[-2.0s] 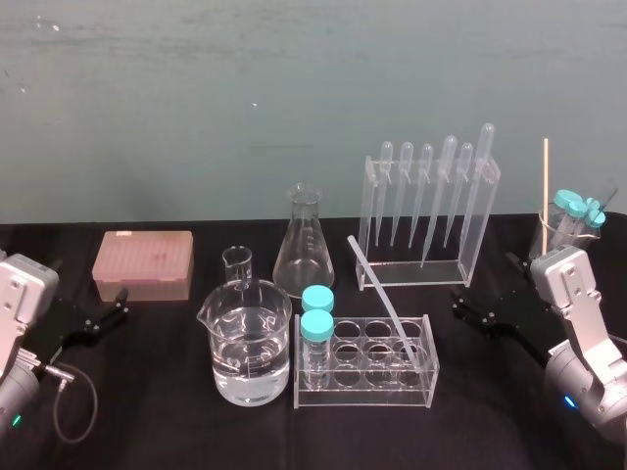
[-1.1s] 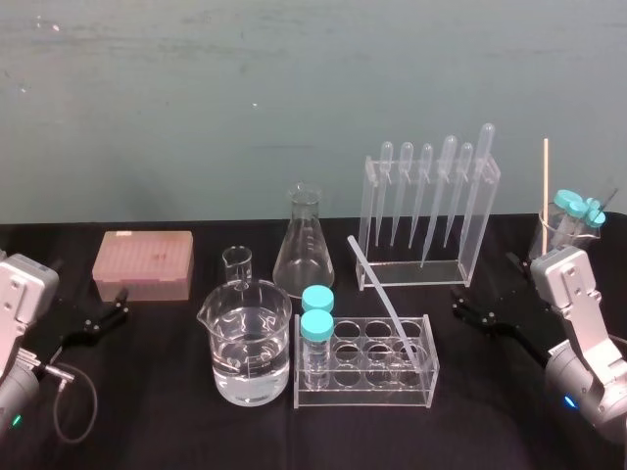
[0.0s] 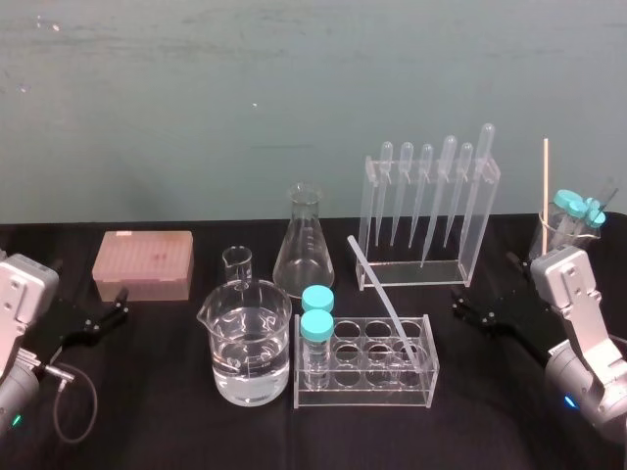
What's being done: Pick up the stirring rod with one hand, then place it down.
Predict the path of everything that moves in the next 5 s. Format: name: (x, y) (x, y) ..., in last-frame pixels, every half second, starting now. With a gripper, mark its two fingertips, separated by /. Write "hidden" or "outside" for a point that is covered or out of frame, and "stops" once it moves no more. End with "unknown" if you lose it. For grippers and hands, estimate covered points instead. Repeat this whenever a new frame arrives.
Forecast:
translucent white stirring rod: (387, 306) (387, 306) (387, 306) (387, 306) (387, 306) (387, 306) (387, 306) (391, 285) (404, 238) (420, 216) (424, 226)
robot's right gripper: (455, 287)/(507, 259) (461, 200)/(525, 168) (356, 232)/(407, 189) (336, 277)/(377, 244) (335, 280)/(377, 248) (341, 274)/(370, 250) (352, 267)/(363, 258) (359, 260)/(363, 257) (388, 175)/(393, 172) (412, 187)/(416, 184) (411, 184)/(415, 180)

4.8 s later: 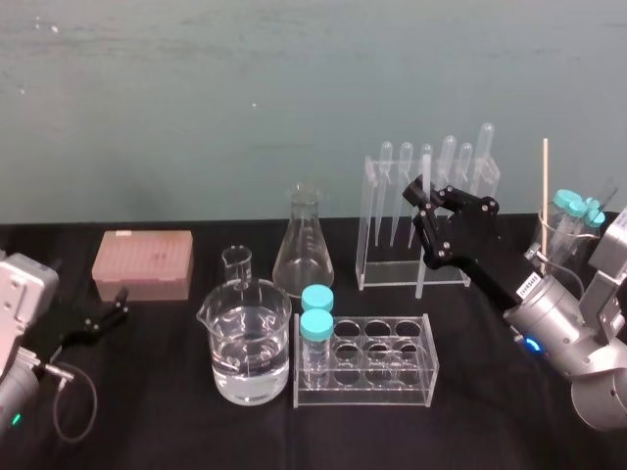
translucent white stirring rod: (425, 226) (423, 225) (421, 223) (421, 223) (421, 223) (423, 223) (425, 223) (426, 223) (426, 223) (422, 231) (414, 245)
robot's right gripper: (411, 185)/(415, 182) (410, 183)/(415, 180) (410, 182)/(414, 178) (410, 182)/(414, 178) (410, 182)/(414, 178) (410, 182)/(414, 178) (410, 182)/(414, 178) (410, 182)/(414, 178) (410, 182)/(414, 178) (410, 183)/(415, 179) (395, 209)/(399, 205)

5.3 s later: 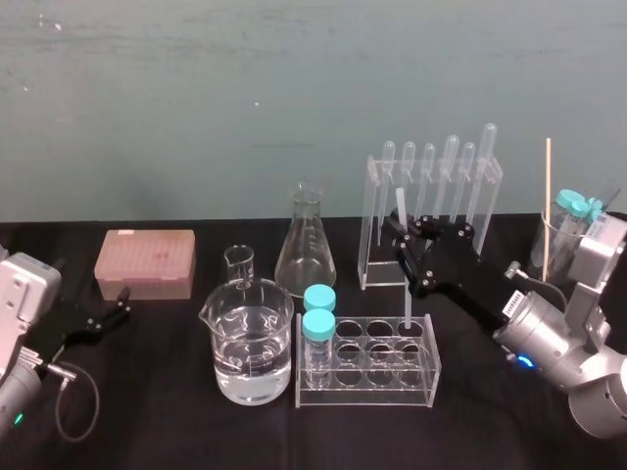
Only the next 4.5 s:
translucent white stirring rod: (406, 258) (394, 287) (391, 300) stops
robot's right gripper: (386, 220)/(389, 216) (365, 250)/(369, 246) (359, 265)/(362, 262) (356, 266)/(363, 258) (346, 274)/(368, 247) (354, 244)/(391, 205) (427, 202)/(477, 178) (436, 257)/(484, 237) (436, 253)/(484, 232) (435, 251)/(484, 231)

